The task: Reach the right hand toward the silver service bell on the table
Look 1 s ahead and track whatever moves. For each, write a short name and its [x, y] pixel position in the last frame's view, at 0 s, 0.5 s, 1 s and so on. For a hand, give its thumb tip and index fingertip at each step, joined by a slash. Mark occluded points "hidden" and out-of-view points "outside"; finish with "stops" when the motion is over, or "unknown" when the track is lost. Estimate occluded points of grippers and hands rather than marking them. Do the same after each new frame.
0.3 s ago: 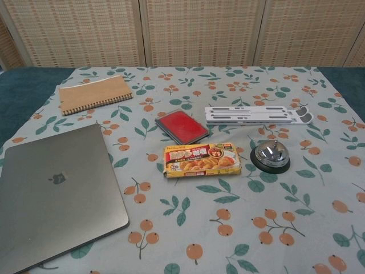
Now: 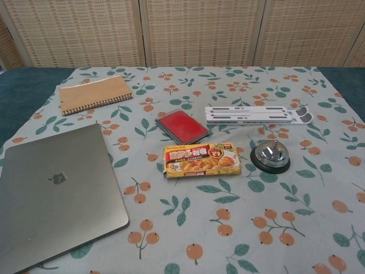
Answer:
right robot hand: outside [364, 145]/[331, 117] [298, 156]/[262, 134]

